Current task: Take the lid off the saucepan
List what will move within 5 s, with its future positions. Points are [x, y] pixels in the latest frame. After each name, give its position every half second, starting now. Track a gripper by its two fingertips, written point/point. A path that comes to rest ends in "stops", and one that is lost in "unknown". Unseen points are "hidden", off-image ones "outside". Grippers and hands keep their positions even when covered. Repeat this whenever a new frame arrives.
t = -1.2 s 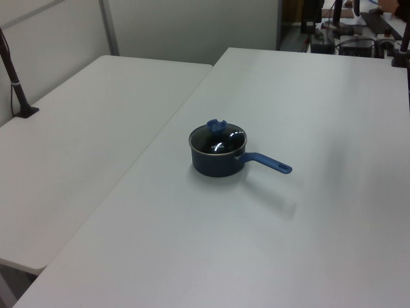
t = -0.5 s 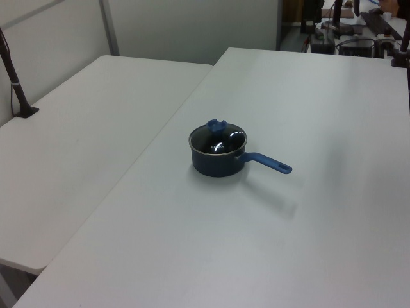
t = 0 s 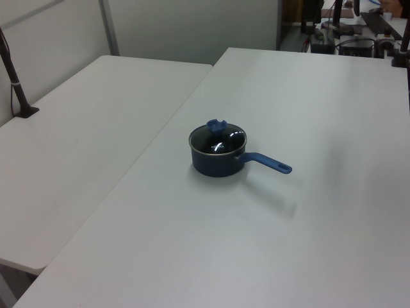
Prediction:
glass lid with blue knob: [218, 138] [218, 138] [218, 138] [218, 138] [218, 138] [218, 138] [218, 138] [217, 138] [216, 136] [219, 118] [231, 100]
gripper: [317, 25]/[310, 35] [297, 35]/[287, 45] [262, 67]/[250, 79] [243, 101]/[233, 115] [234, 112]/[224, 127] [221, 119]/[211, 133] [219, 122]/[210, 136] [217, 126]/[211, 136] [216, 124]/[210, 134] [214, 110]/[207, 119] [230, 86]/[223, 95]

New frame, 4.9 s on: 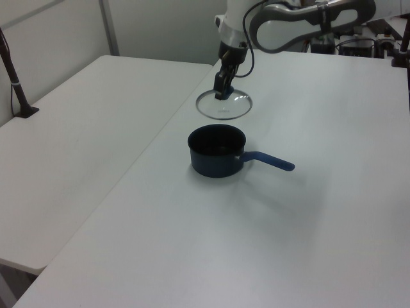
glass lid with blue knob: [224, 103] [254, 90] [286, 99] [296, 121] [298, 131] [299, 138] [300, 143] stops
gripper: [225, 91]/[218, 100] [255, 78]/[249, 87] [284, 88]/[280, 96] [293, 111]/[291, 120] [293, 124]/[292, 133] [299, 128]/[298, 137] [300, 132]/[299, 141] [300, 132]/[300, 141] [301, 132]/[300, 142] [303, 131]/[302, 145] [299, 76]/[294, 89]

